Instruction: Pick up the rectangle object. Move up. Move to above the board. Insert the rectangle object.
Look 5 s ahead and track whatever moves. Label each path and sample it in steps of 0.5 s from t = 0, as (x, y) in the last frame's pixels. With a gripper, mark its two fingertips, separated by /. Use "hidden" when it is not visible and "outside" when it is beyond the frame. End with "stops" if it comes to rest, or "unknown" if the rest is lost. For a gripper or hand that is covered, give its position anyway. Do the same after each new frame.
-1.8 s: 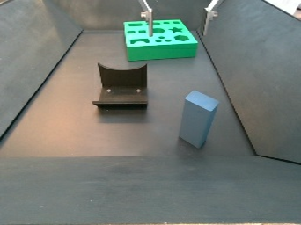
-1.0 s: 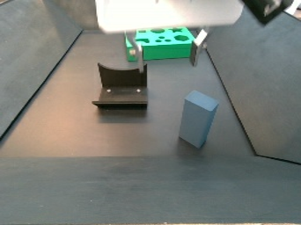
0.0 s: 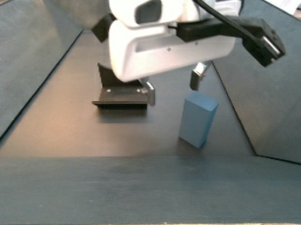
blue rectangular block: (198, 119) (198, 119) (198, 119) (200, 120) (201, 120) (200, 118) (204, 103) (204, 77) (206, 45) hidden hidden
gripper: (154, 102)/(190, 91) (169, 113)/(203, 98) (176, 120)/(208, 102) (186, 119)/(199, 109) (187, 119)/(200, 110) (187, 117)/(200, 108) (189, 102)/(203, 94) (188, 78)/(202, 70) (190, 44)/(204, 37) (189, 10)/(206, 5) outside

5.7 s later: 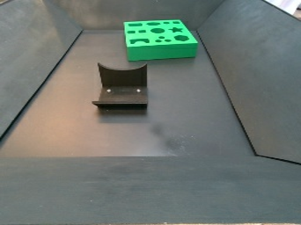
blue rectangular block: hidden hidden hidden hidden hidden hidden hidden (147, 2) (143, 4) (137, 7) (133, 9)
gripper: outside outside outside outside outside outside outside outside outside outside/(140, 3) (136, 3)/(137, 6)

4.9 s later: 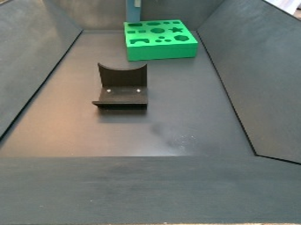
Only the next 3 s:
gripper: (136, 2)/(137, 5) (137, 5)/(138, 8) (137, 6)/(138, 9) (137, 7)/(139, 10) (139, 8)/(140, 11) (139, 8)/(140, 11) (136, 9)/(137, 12)

